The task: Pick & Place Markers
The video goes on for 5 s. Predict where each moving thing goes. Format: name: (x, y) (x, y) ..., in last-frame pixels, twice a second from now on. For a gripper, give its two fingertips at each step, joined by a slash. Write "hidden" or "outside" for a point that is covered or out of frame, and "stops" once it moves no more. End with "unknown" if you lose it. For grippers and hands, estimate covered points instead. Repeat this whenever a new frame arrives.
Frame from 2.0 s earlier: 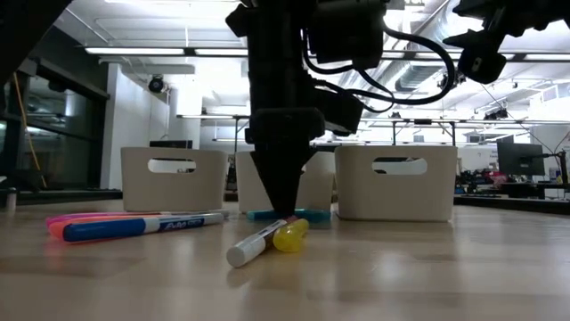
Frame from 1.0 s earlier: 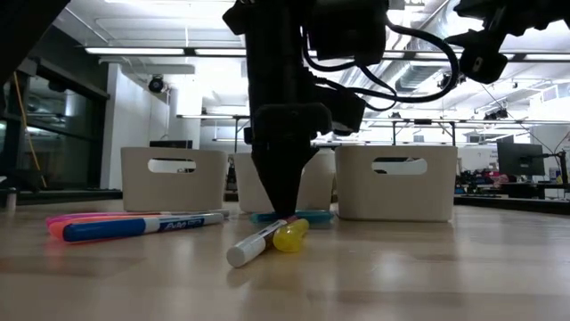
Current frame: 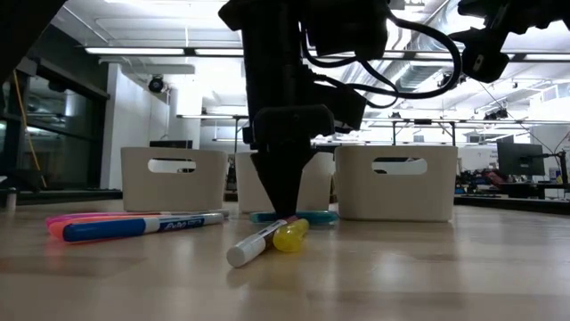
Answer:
teal highlighter: (294, 218) (293, 214) (277, 203) (289, 144) (253, 89) (185, 118) hidden hidden hidden hidden hidden
robot's left gripper: (288, 217)/(290, 220) (287, 218)/(288, 219) (272, 192)/(273, 193) (282, 135)/(283, 135) (250, 79)/(252, 79) (189, 108)/(191, 109) (185, 148)/(189, 149) (200, 154)/(205, 154) (205, 173)/(210, 173) (203, 173)/(209, 173) (201, 165)/(220, 166)

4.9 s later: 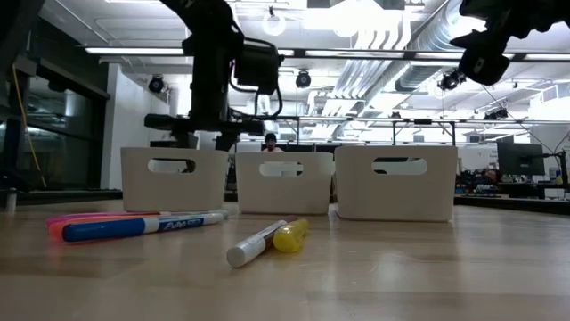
pink highlighter: (102, 220) (102, 220) (102, 220) (102, 220) (102, 220) (102, 220) (94, 221) (80, 221) (69, 222) stops
robot's left gripper: (196, 171)/(215, 172) (192, 137)/(210, 139) (154, 93)/(174, 93) (93, 104)/(115, 102) (48, 164)/(71, 165) (104, 185)/(128, 185) (103, 207)/(125, 209) (85, 212)/(109, 215) (41, 211)/(58, 217) (56, 223)/(74, 228) (72, 223)/(89, 227)
robot's right gripper: (462, 14)/(452, 39) (465, 15)/(454, 40) (469, 13)/(457, 39) (470, 13)/(458, 39) (471, 13)/(458, 39) (471, 15)/(459, 41) (475, 20)/(464, 47) (477, 22)/(465, 48) (479, 25)/(468, 51) (480, 26)/(468, 52) (476, 30)/(465, 55)

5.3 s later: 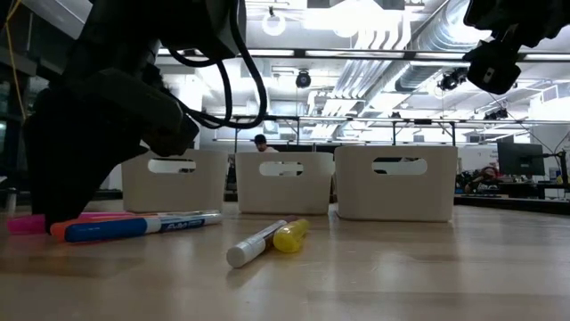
pink highlighter: (69, 222) (69, 222) (69, 222) (69, 222) (69, 222) (68, 222) (67, 221) (78, 213) (105, 192) (175, 135) (194, 128)
robot's left gripper: (70, 223)/(83, 226) (68, 221)/(78, 224) (67, 217)/(76, 218) (87, 216)/(102, 217) (98, 219)/(114, 223) (86, 232)/(94, 235) (80, 241)/(82, 243) (89, 227)/(91, 228) (122, 187)/(124, 188) (192, 118)/(194, 118) (199, 114)/(202, 114)

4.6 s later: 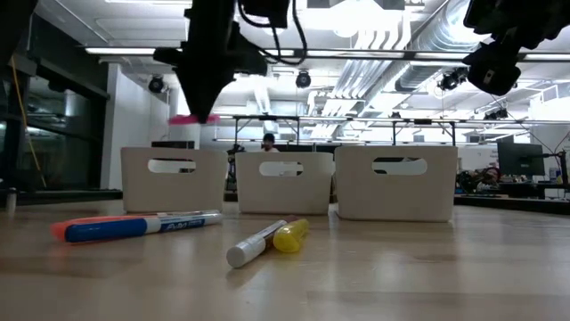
robot's left gripper: (197, 113)/(199, 113) (200, 117)/(203, 117) (177, 167)/(181, 167) (182, 180)/(187, 180) (177, 177)/(200, 177) (192, 117)/(214, 115) (189, 91)/(217, 82) (182, 133)/(214, 126) (167, 175)/(197, 176) (156, 205)/(184, 210) (137, 230)/(158, 234)
robot's right gripper: (475, 35)/(464, 59) (475, 35)/(464, 59) (479, 37)/(468, 61) (479, 39)/(468, 62) (480, 40)/(470, 64) (480, 40)/(470, 64) (481, 41)/(471, 65) (482, 42)/(472, 66) (484, 44)/(473, 67) (484, 44)/(474, 68) (490, 50)/(481, 73)

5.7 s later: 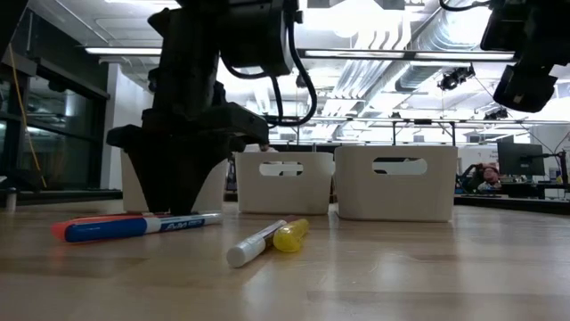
white marker with dark red cap: (160, 218) (160, 218) (160, 218) (163, 219) (164, 219) (194, 191) (253, 132) (290, 118) (291, 141) hidden hidden
robot's left gripper: (131, 235)/(148, 238) (146, 226)/(164, 227) (133, 234)/(150, 237) (138, 239)/(143, 240) (147, 239)/(150, 239) (189, 198)/(192, 198) (262, 127)/(265, 126) (304, 104)/(306, 103) (297, 118)/(299, 117) (290, 165)/(292, 164) (288, 175)/(297, 174)
robot's right gripper: (522, 68)/(510, 91) (519, 67)/(507, 90) (518, 67)/(506, 90) (518, 67)/(506, 90) (518, 67)/(506, 90) (517, 65)/(504, 88) (512, 61)/(500, 85) stops

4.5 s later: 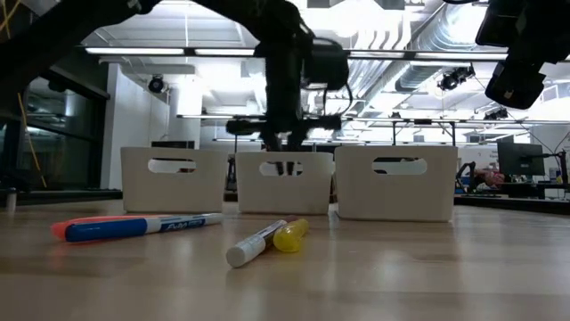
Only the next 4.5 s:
blue Expo marker: (142, 226) (142, 226) (142, 226) (142, 226) (142, 226) (142, 226) (142, 226) (142, 226) (147, 226) (164, 228)
robot's left gripper: (290, 165)/(292, 164) (288, 175)/(297, 174) (277, 154)/(285, 154) (238, 110)/(248, 110) (203, 105)/(223, 104) (189, 159)/(222, 161) (190, 179)/(221, 181) (166, 218)/(196, 222) (167, 222)/(190, 224) (186, 224)/(209, 222)
robot's right gripper: (508, 64)/(496, 86) (510, 61)/(498, 85) (510, 61)/(498, 84) (511, 60)/(499, 84) (511, 58)/(502, 83) (525, 43)/(516, 71) (524, 44)/(514, 72) (517, 51)/(508, 78) (516, 52)/(509, 78) (524, 48)/(512, 75)

